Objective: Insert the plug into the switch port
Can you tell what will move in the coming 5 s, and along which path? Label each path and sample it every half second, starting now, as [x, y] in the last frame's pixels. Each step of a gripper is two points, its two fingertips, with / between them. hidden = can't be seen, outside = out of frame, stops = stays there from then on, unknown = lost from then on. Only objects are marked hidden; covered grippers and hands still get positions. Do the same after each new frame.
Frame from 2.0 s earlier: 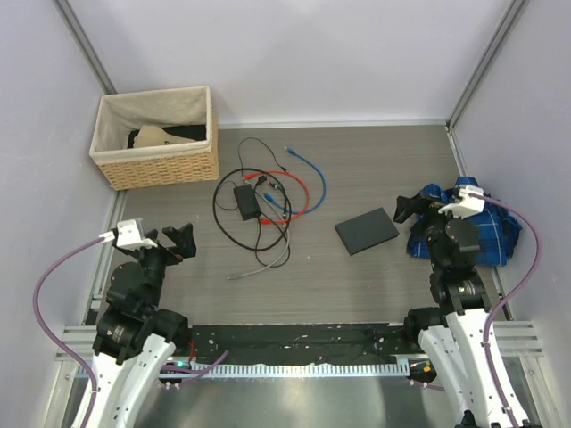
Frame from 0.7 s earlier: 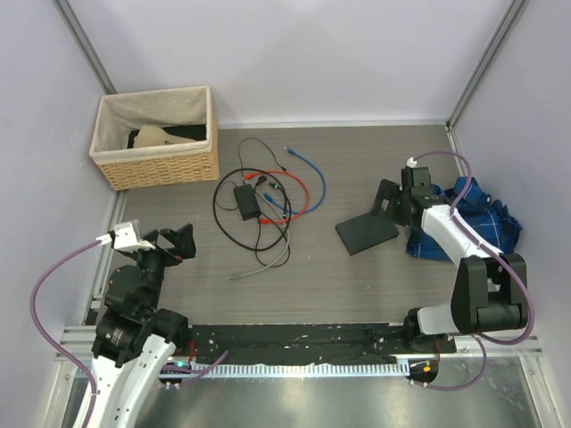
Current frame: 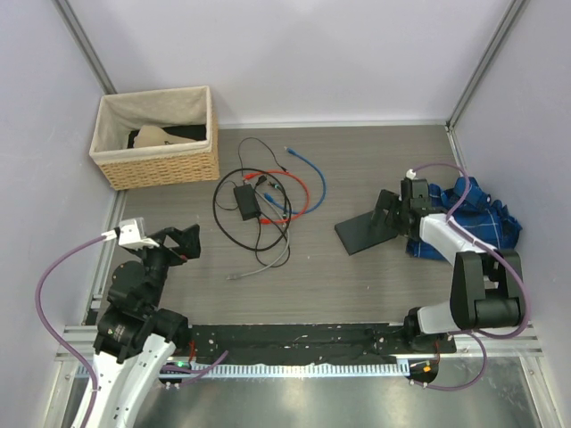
black network switch: [366, 231] [356, 239] stops
grey ethernet cable: [269, 241] [269, 241] [269, 241] [269, 241] [269, 244] [265, 211] [269, 253] [276, 270] stops
red ethernet cable: [282, 195] [282, 195] [282, 195] [282, 195] [282, 192] [277, 177] [283, 177] stops
robot's left gripper: [166, 230]/[197, 224] [188, 233]/[216, 227] [247, 245]/[273, 246] [278, 247]/[286, 250] [285, 256]/[285, 256] [273, 206]/[274, 206] [287, 260]/[287, 260] [275, 283]/[277, 287] [274, 266]/[284, 280] [301, 238]/[314, 245] [304, 236]/[315, 241]
robot's right gripper: [371, 222]/[398, 232] [358, 236]/[380, 248] [369, 237]/[393, 249] [370, 237]/[394, 248] [370, 238]/[393, 249] [370, 237]/[393, 248] [367, 235]/[390, 246] [366, 235]/[389, 245] [370, 238]/[395, 249] stops

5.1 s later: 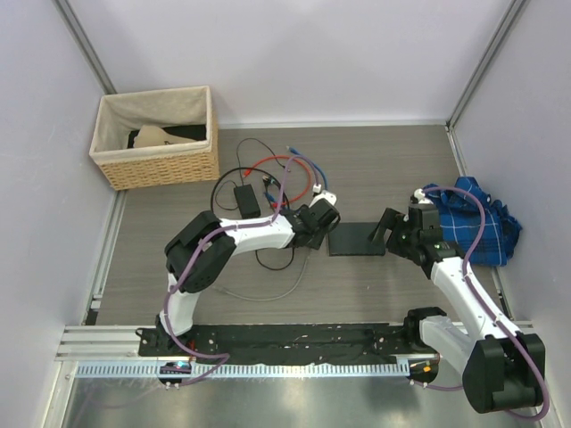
black network switch: [356, 239] [356, 239] [345, 236] [337, 236] stops
grey ethernet cable: [277, 273] [262, 270] [257, 277] [263, 276] [269, 275] [275, 272] [276, 272] [270, 269] stops
robot's left gripper: [305, 236]/[315, 240] [305, 248]/[305, 248] [296, 253]/[297, 253] [297, 258]/[298, 258] [308, 258]/[308, 258] [316, 254]/[316, 254] [308, 238]/[322, 253] [306, 241]/[320, 257] [313, 250]/[314, 250] [304, 248]/[304, 248] [311, 256]/[311, 256]
robot's right gripper: [370, 237]/[394, 247] [365, 240]/[389, 250] [343, 249]/[365, 256] [328, 234]/[347, 235] [316, 223]/[327, 223] [319, 221]/[320, 221] [324, 222]/[326, 223] [323, 228]/[325, 229] [320, 221]/[329, 229] [316, 207]/[333, 207] [308, 215]/[317, 211]

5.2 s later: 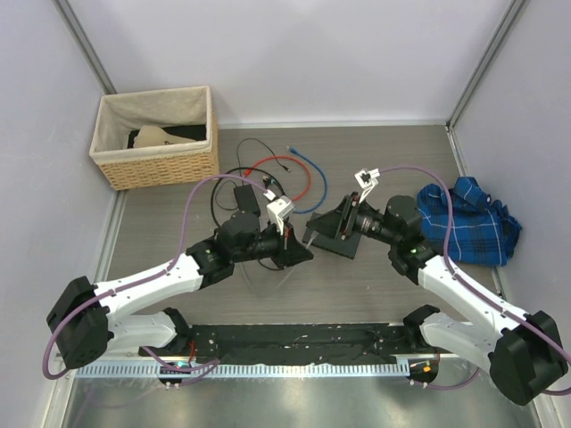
grey ethernet cable: [272, 266] [273, 267] [273, 268] [274, 267] [274, 267] [269, 270] [254, 283] [253, 287] [254, 286] stops
robot's left gripper: [312, 254]/[312, 254] [305, 248]/[312, 254] [298, 238]/[311, 252] [307, 234]/[320, 248] [318, 237]/[324, 242] [313, 246]/[314, 247] [294, 263]/[295, 263] [302, 266]/[302, 266] [303, 257]/[303, 257] [301, 254]/[302, 254] [302, 252]/[302, 252]
robot's right gripper: [308, 222]/[314, 218] [312, 223]/[313, 222] [319, 227]/[322, 229] [321, 230]/[323, 232] [319, 231]/[322, 233] [317, 221]/[334, 232] [336, 195]/[359, 202] [321, 210]/[344, 210] [323, 218]/[345, 218] [323, 219]/[344, 220] [323, 222]/[344, 223]

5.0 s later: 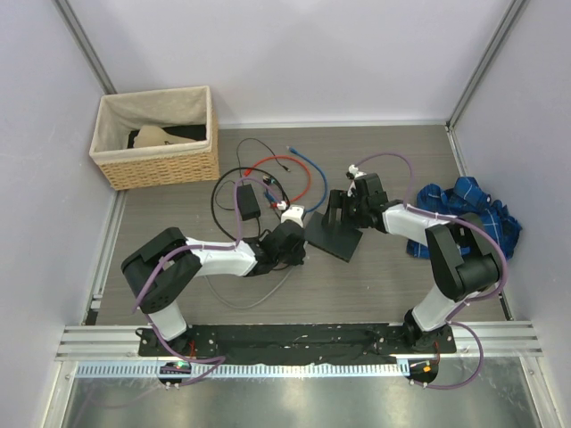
robot's left gripper: [302, 252]/[302, 252] [296, 250]/[296, 251] [294, 252]/[295, 252] [296, 241]/[296, 241] [296, 242]/[296, 242] [296, 240]/[298, 241] [286, 232]/[298, 237] [292, 239]/[298, 241] [296, 243]/[296, 243] [292, 250]/[293, 250] [290, 251]/[290, 251]
robot's right gripper: [323, 222]/[344, 223] [325, 224]/[347, 224] [321, 214]/[342, 213] [306, 227]/[318, 232] [300, 223]/[306, 228] [298, 229]/[298, 230] [299, 231]/[300, 231] [299, 232]/[299, 232] [302, 229]/[311, 233] [317, 208]/[340, 205] [325, 212]/[349, 206]

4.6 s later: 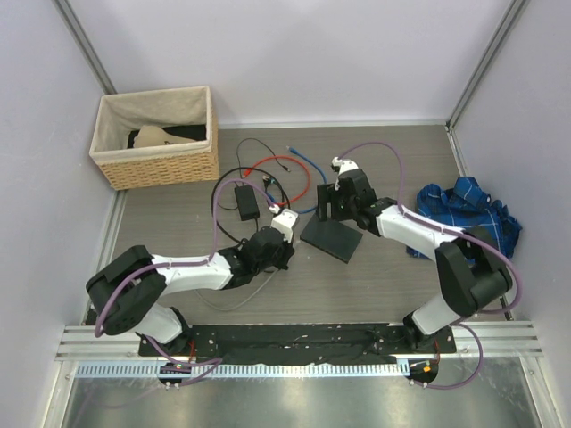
grey ethernet cable: [245, 284] [244, 284] [246, 281] [246, 280] [247, 279] [248, 278] [249, 276] [250, 276] [247, 272] stops
robot's left gripper: [292, 249]/[292, 250] [290, 253]/[291, 253] [297, 249]/[298, 250] [295, 247]/[296, 248] [297, 247]/[298, 247] [299, 245]/[300, 246] [302, 242]/[302, 242] [302, 240]/[302, 241] [296, 234]/[297, 234] [302, 240]/[302, 240] [300, 238]/[300, 238]
robot's right gripper: [318, 212]/[342, 208] [325, 212]/[348, 207] [322, 212]/[343, 207] [320, 213]/[341, 208] [319, 213]/[339, 208] [318, 213]/[338, 208] [313, 221]/[330, 216] [314, 221]/[330, 217] [314, 223]/[329, 218] stops

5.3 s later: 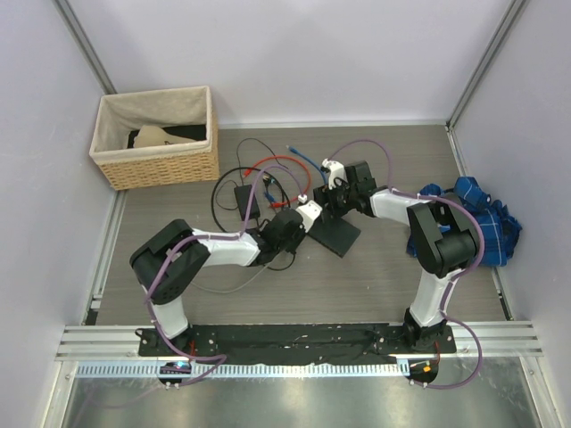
black network switch: [331, 231] [334, 234] [338, 244] stops
grey ethernet cable: [247, 268] [247, 272] [248, 282] stops
red ethernet cable: [284, 177] [284, 177] [284, 177] [284, 177] [284, 177] [286, 176] [311, 125] [315, 179] [311, 205] [307, 202] [307, 202]
robot's left gripper: [300, 235]/[300, 236] [301, 237]/[302, 237] [300, 232]/[313, 241] [229, 194]/[262, 197] [188, 214]/[223, 214] [186, 213]/[222, 213] [188, 214]/[223, 214] [214, 216]/[244, 211] [265, 246]/[287, 234] [277, 243]/[291, 229] [278, 239]/[284, 234]
robot's right gripper: [309, 221]/[324, 213] [311, 220]/[327, 213] [318, 229]/[337, 225] [323, 186]/[342, 183] [302, 176]/[316, 175] [310, 171]/[310, 171] [341, 120]/[341, 120] [345, 196]/[345, 196] [337, 214]/[338, 214] [334, 210]/[334, 210] [332, 213]/[333, 213]

